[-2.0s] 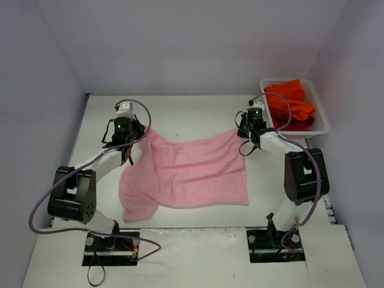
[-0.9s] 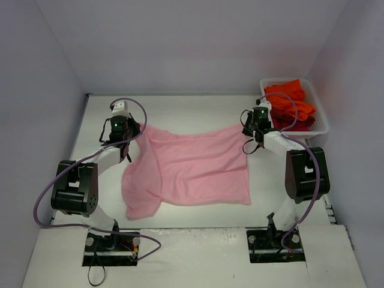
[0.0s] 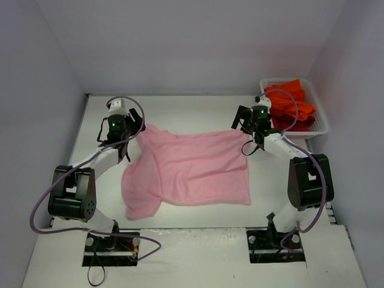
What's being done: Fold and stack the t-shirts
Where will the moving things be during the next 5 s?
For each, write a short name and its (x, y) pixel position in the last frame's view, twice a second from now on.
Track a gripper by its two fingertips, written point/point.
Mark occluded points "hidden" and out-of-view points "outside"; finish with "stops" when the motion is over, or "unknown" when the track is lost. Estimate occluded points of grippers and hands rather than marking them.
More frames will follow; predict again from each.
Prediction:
robot's left gripper: (133, 122)/(142, 119) (137, 122)/(147, 119) (138, 123)/(147, 119) (138, 120)/(148, 116) (145, 123)/(153, 120) (149, 120)/(154, 119) (149, 122)/(153, 121) (149, 123)/(153, 122) (141, 131)/(145, 128) (134, 132)/(139, 129) (135, 135)/(139, 132)
robot's right gripper: (234, 122)/(251, 127) (228, 123)/(245, 127) (236, 126)/(253, 131) (236, 130)/(251, 135) (234, 130)/(248, 135) (232, 130)/(241, 133) (232, 131)/(237, 133) (235, 132)/(236, 132) stops

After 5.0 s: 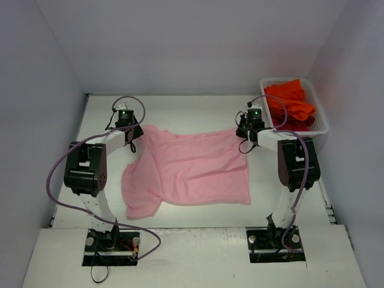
pink t-shirt: (185, 170) (185, 170) (185, 169) (185, 166) (186, 163) (186, 168) (186, 172) (186, 173) (186, 175) stops
robot's left gripper: (135, 135)/(140, 132) (142, 131)/(144, 131) (150, 131)/(150, 131) (144, 116)/(144, 116) (137, 124)/(137, 124) (131, 134)/(131, 134) (128, 143)/(128, 143) (131, 146)/(131, 146) (131, 148)/(131, 148) (130, 148)/(130, 148) (141, 139)/(141, 139)
robot's right gripper: (237, 131)/(237, 131) (237, 132)/(237, 132) (236, 132)/(236, 132) (238, 125)/(238, 125) (238, 117)/(238, 117) (238, 127)/(238, 127) (242, 134)/(242, 134) (241, 140)/(241, 140) (242, 142)/(242, 142) (242, 145)/(242, 145) (241, 135)/(241, 135)

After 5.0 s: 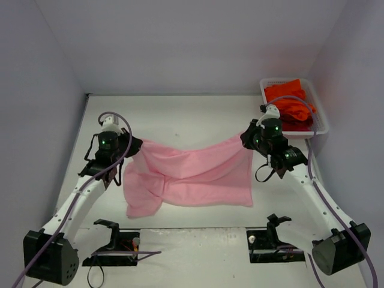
pink t-shirt: (188, 176) (186, 172) (188, 169) (188, 168) (188, 169) (188, 169) (187, 168) (186, 166) stops
robot's left gripper: (140, 140)/(140, 140) (144, 131)/(144, 131) (146, 123)/(146, 123) (146, 124)/(146, 124) (141, 124)/(148, 120) (144, 122)/(151, 118) (146, 117)/(152, 114) (140, 118)/(147, 115) (135, 116)/(142, 112) (133, 120)/(139, 117) (137, 122)/(142, 118)
robot's right gripper: (241, 136)/(241, 136) (238, 131)/(238, 131) (246, 122)/(246, 122) (241, 127)/(241, 127) (235, 126)/(250, 129) (237, 131)/(253, 135) (238, 130)/(254, 134) (220, 134)/(236, 136) (208, 149)/(223, 150) (202, 160)/(217, 160) (197, 169)/(212, 168)

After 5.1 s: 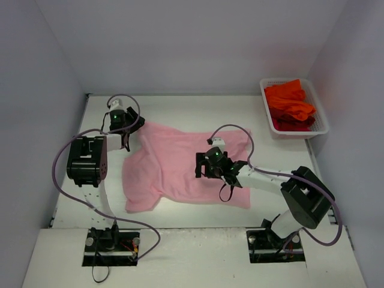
pink t-shirt: (184, 167) (184, 167) (185, 168) (187, 169) (188, 169) (191, 172) stops
robot's left gripper: (138, 123)/(143, 119) (143, 124)/(147, 120) (151, 131)/(155, 127) (157, 135)/(160, 133) (166, 135)/(166, 135) (167, 150)/(167, 150) (162, 157)/(169, 157) (158, 141)/(169, 139) (143, 139)/(155, 136) (148, 142)/(159, 139) (150, 146)/(160, 143)

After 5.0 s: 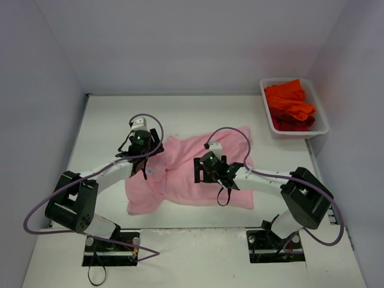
pink t-shirt: (191, 173) (191, 173) (191, 172) (190, 172) (189, 171) (186, 167) stops
robot's left gripper: (150, 146)/(160, 143) (146, 148)/(156, 145) (151, 150)/(153, 150) (154, 140)/(154, 140) (154, 135)/(154, 135) (145, 112)/(145, 112) (148, 118)/(148, 118) (148, 115)/(148, 115) (144, 114)/(144, 114) (145, 115)/(145, 115) (146, 118)/(146, 118)
robot's right gripper: (196, 177)/(213, 175) (196, 177)/(213, 176) (196, 177)/(213, 176) (196, 177)/(213, 176) (198, 178)/(215, 177) (199, 178)/(216, 176) (210, 160)/(227, 162) (224, 128)/(239, 132) (234, 122)/(248, 127) (233, 122)/(246, 126) (239, 125)/(240, 125)

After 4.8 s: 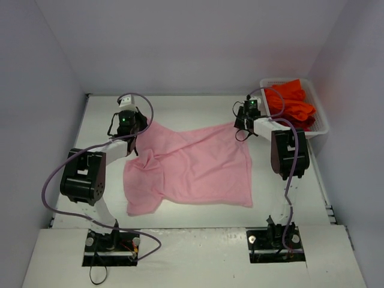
pink t-shirt: (186, 166) (186, 165) (185, 156) (184, 154) (184, 154) (184, 151) (183, 149) (180, 150) (180, 156) (179, 156) (179, 151)
robot's left gripper: (146, 117)/(146, 117) (146, 117)/(146, 117) (148, 102)/(148, 102) (146, 101)/(146, 101) (146, 104)/(146, 104) (143, 98)/(143, 98) (139, 97)/(139, 97) (132, 99)/(132, 99) (134, 115)/(134, 115) (134, 109)/(134, 109) (134, 99)/(134, 99)
robot's right gripper: (237, 125)/(242, 126) (240, 125)/(240, 125) (242, 119)/(242, 119) (242, 116)/(242, 116) (242, 116)/(242, 116) (244, 110)/(244, 110) (244, 109)/(244, 109) (243, 115)/(243, 115) (244, 119)/(244, 119) (244, 125)/(244, 125) (243, 111)/(243, 111)

